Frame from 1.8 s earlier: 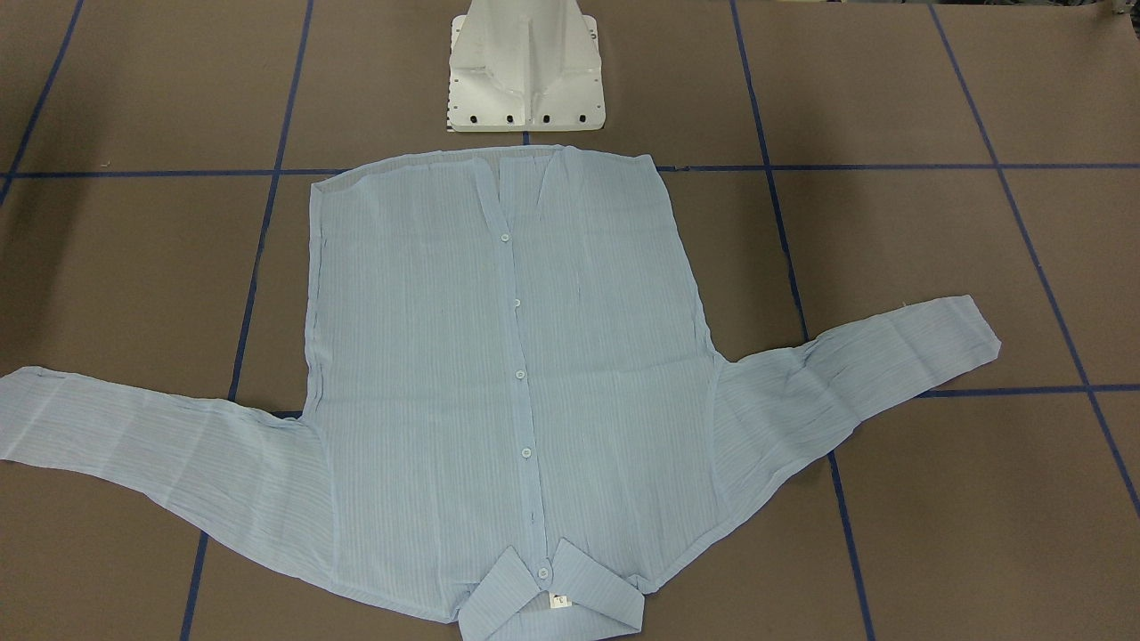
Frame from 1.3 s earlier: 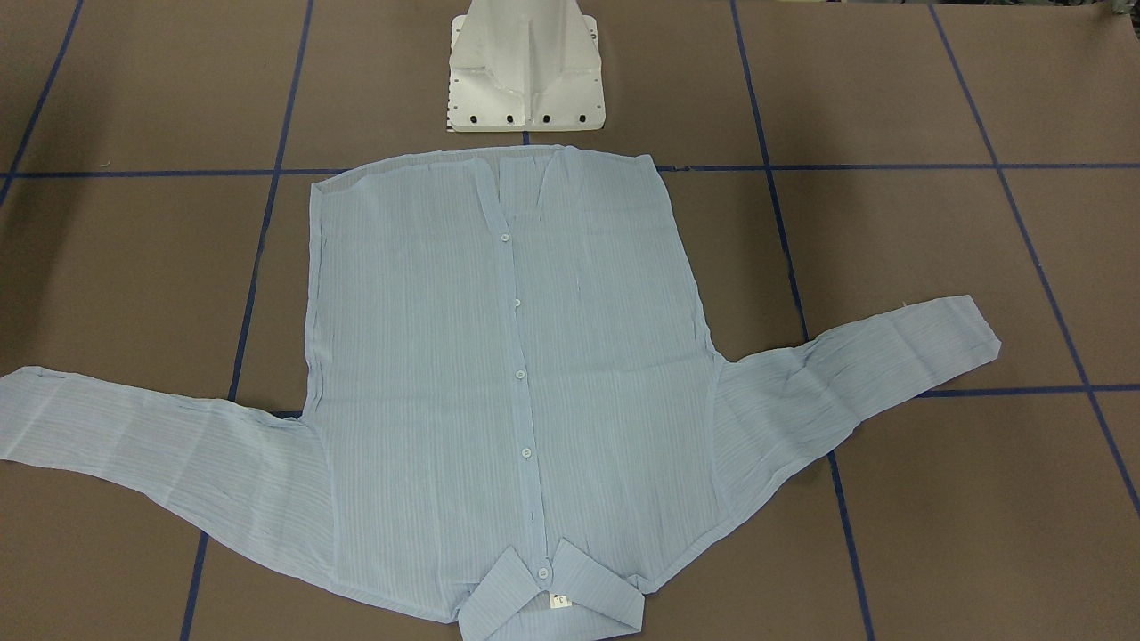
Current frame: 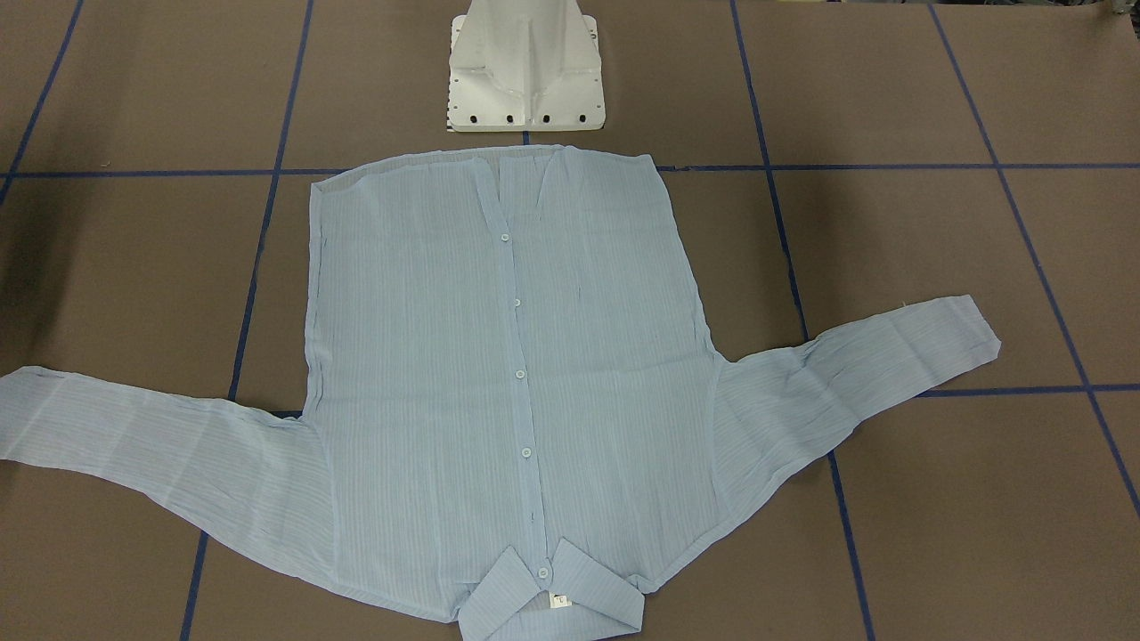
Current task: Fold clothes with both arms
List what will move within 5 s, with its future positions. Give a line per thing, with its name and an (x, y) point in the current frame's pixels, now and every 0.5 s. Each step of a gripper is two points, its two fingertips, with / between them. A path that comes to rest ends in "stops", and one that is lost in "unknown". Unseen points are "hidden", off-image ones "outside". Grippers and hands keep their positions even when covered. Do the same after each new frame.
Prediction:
light blue button-up shirt: (508, 392) (508, 392) (508, 392) (508, 392) (508, 393) (511, 393) (532, 391) (548, 389) (557, 387) stops
robot's right gripper: outside (2, 389)/outside (15, 391)/outside (6, 399)/outside (9, 410)/(8, 411) outside (129, 359)/(128, 359) (398, 331)/(397, 332) (552, 347)/(551, 348) (619, 371)/(618, 371) (675, 368)/(651, 376)

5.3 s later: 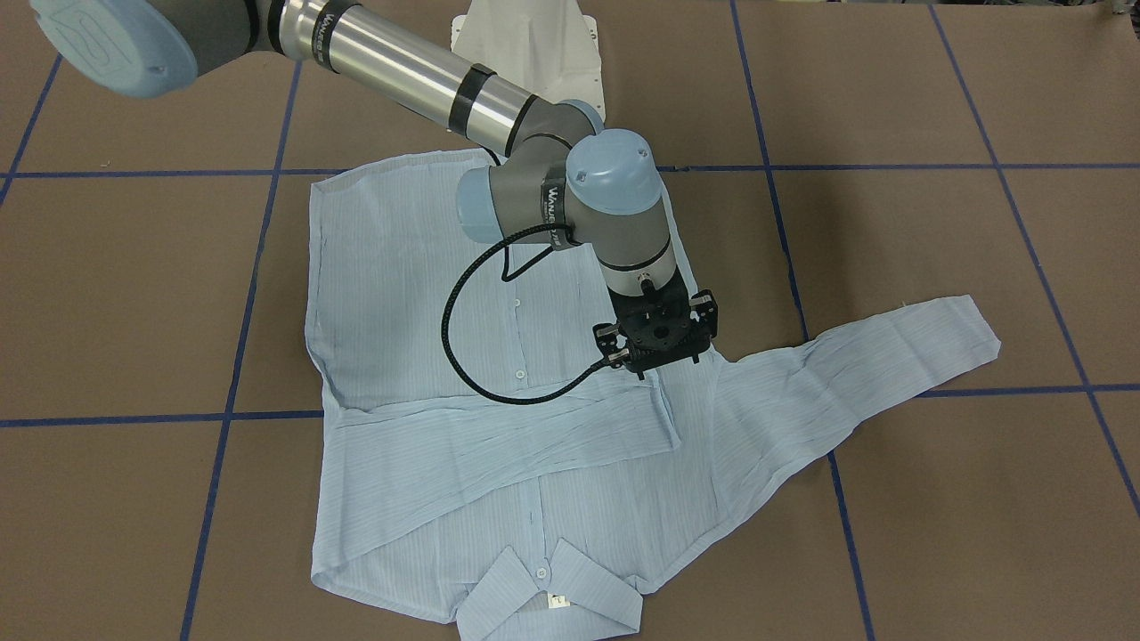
robot's left gripper: outside outside/(1083, 306) (1060, 319)/(1013, 322) (1022, 331)/(980, 339) (1003, 345)/(969, 352) (999, 345)/(970, 350) (1002, 341)/(973, 346) (1001, 340)/(974, 345) (996, 342)/(977, 345) (990, 343)/(978, 345) (962, 323)/(962, 323)
robot's right gripper: (692, 360)/(644, 375) (651, 350)/(580, 364) (469, 346)/(393, 360) (320, 346)/(238, 367) (291, 345)/(208, 367) (288, 343)/(205, 365) (287, 344)/(204, 366) (286, 345)/(203, 367) (283, 347)/(200, 368) (280, 348)/(198, 368) (269, 343)/(187, 363)

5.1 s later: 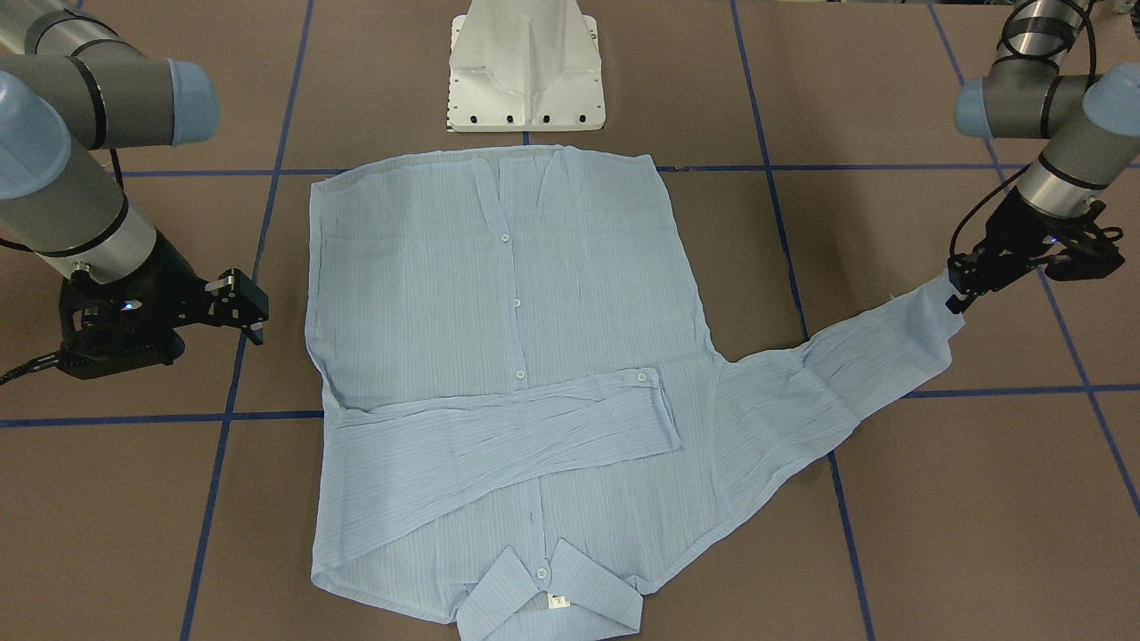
light blue button-up shirt: (554, 386) (546, 386) (534, 386) (518, 386) stops
robot's left gripper: (952, 313)/(952, 313) (892, 298)/(892, 298) (779, 259)/(779, 260) (667, 315)/(666, 315) (614, 384)/(613, 385) (470, 399)/(470, 399) (448, 432)/(448, 433) (439, 403)/(409, 420) (482, 362)/(426, 384) (595, 290)/(539, 303) (648, 218)/(589, 224)
robot's right gripper: (261, 340)/(179, 359) (206, 324)/(126, 340) (154, 309)/(79, 326) (146, 308)/(71, 324) (146, 309)/(70, 326) (145, 311)/(70, 327) (143, 313)/(67, 328) (143, 316)/(68, 331) (175, 320)/(102, 331) (280, 279)/(214, 285) (340, 214)/(282, 220)

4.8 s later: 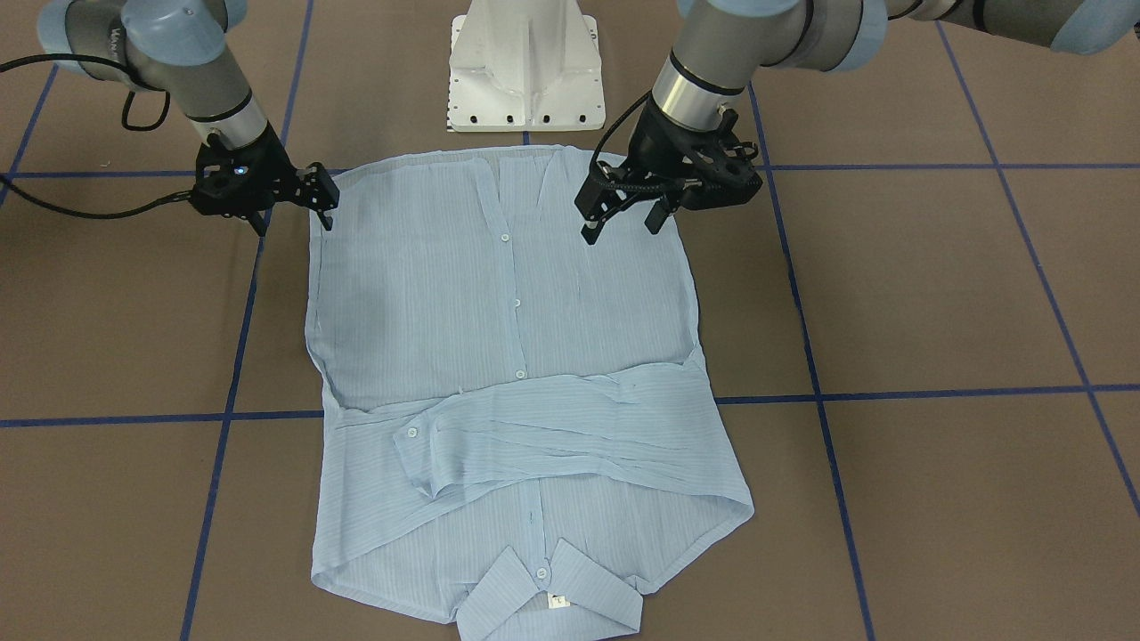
robot's left gripper: (646, 234)/(588, 243) (647, 205)/(587, 211) (647, 204)/(587, 210) (647, 204)/(587, 210) (646, 205)/(586, 211) (644, 205)/(584, 211) (644, 206)/(585, 212) (647, 208)/(588, 215) (643, 181)/(590, 193) (651, 160)/(604, 176) (667, 166)/(626, 183)
robot's right gripper: (326, 229)/(265, 235) (352, 197)/(301, 202) (346, 192)/(306, 196) (337, 194)/(301, 196) (331, 196)/(304, 198) (330, 198)/(303, 199) (323, 198)/(309, 199) (320, 197)/(320, 197) (331, 189)/(331, 189) (337, 183)/(337, 183) (338, 183)/(338, 183)

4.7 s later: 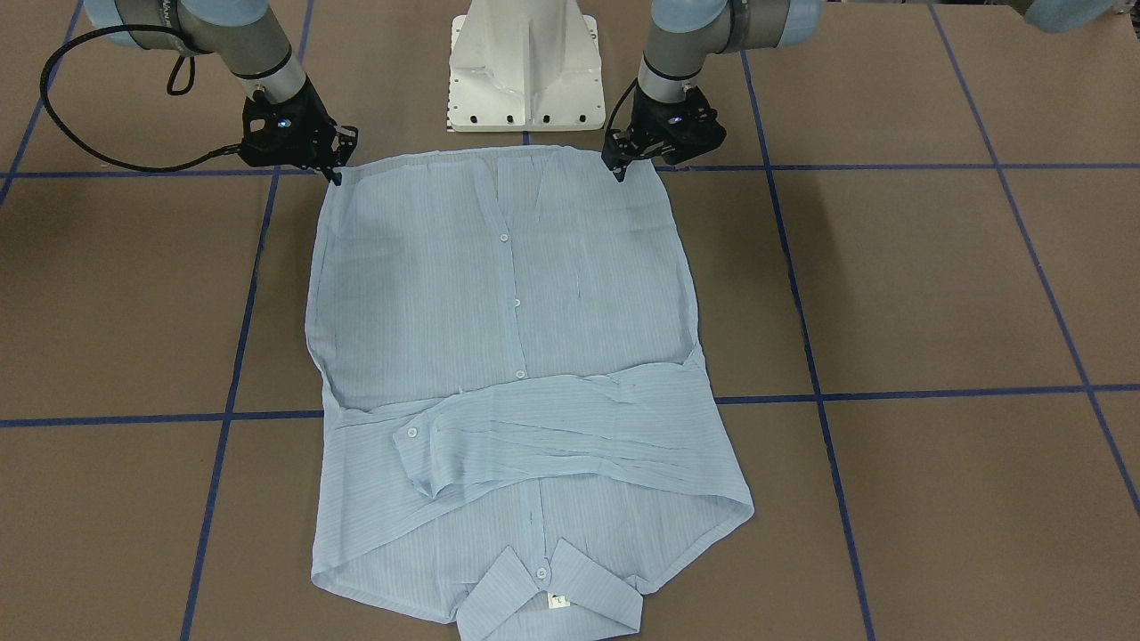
robot's left gripper: (661, 162)/(616, 178) (665, 166)/(627, 181) (658, 165)/(629, 176) (655, 168)/(634, 177) (652, 171)/(637, 177) (642, 170)/(642, 170) (652, 163)/(652, 163) (667, 161)/(667, 161) (664, 156)/(664, 156) stops
robot's right gripper: (337, 183)/(337, 183) (338, 183)/(337, 183) (339, 183)/(339, 183) (339, 184)/(339, 184) (339, 185)/(338, 185) (339, 191)/(338, 191) (337, 197)/(337, 197) (324, 205)/(324, 205) (314, 209)/(314, 209) (297, 219)/(297, 219) (297, 223)/(296, 223)

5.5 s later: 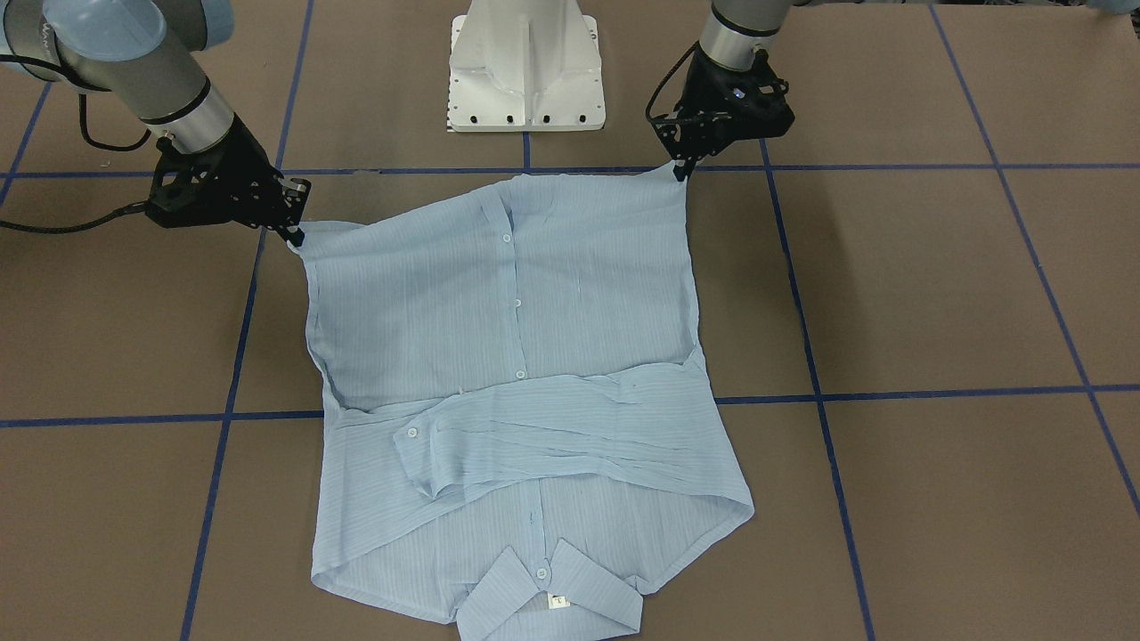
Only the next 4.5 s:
light blue button-up shirt: (524, 399) (526, 422) (527, 445) (529, 465) stops
robot's left gripper: (698, 193)/(697, 193) (715, 261)/(715, 261) (749, 342)/(748, 342) (760, 417)/(760, 417) (755, 463)/(755, 463) (758, 483)/(758, 483) (761, 498)/(761, 498) (763, 499)/(763, 499) (764, 498)/(759, 499) (804, 487)/(749, 500)
robot's right gripper: (297, 257)/(297, 257) (280, 325)/(280, 324) (296, 369)/(295, 369) (297, 409)/(297, 409) (301, 463)/(300, 463) (292, 503)/(292, 503) (300, 516)/(299, 516) (299, 521)/(299, 521) (334, 521)/(305, 515) (360, 509)/(293, 499)

